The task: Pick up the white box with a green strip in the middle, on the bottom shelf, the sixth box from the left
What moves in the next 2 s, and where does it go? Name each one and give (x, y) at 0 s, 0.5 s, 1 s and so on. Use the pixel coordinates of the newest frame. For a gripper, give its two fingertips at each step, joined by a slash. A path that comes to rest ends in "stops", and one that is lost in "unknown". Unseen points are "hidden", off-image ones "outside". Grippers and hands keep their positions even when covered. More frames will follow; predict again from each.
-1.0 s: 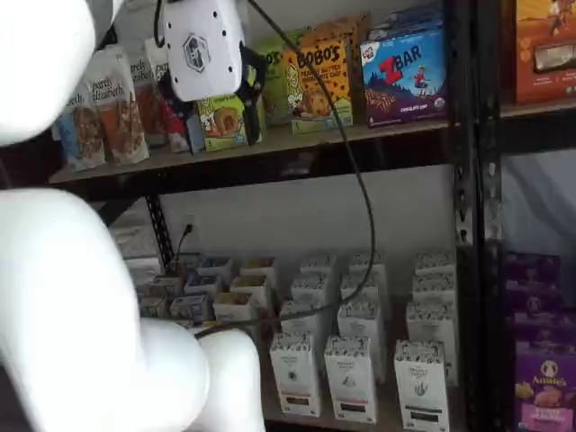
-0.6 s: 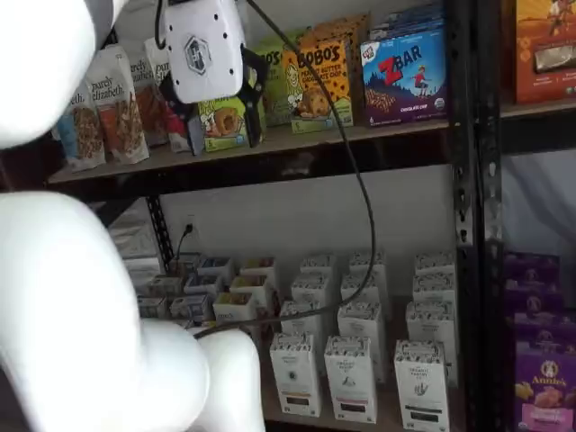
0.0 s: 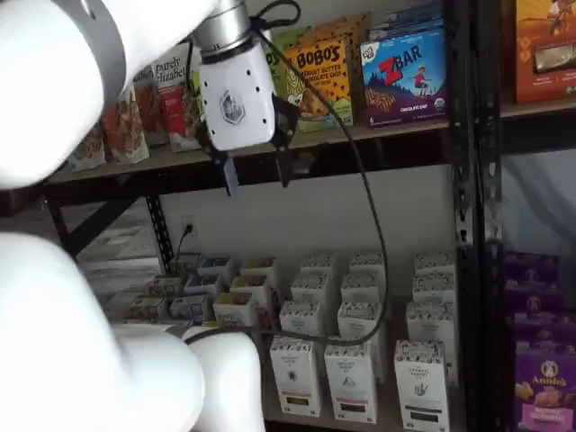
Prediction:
gripper: (236, 184)/(285, 176) (273, 255)/(320, 250) (289, 305)/(331, 304) (299, 340)/(339, 339) (317, 365)/(356, 364)

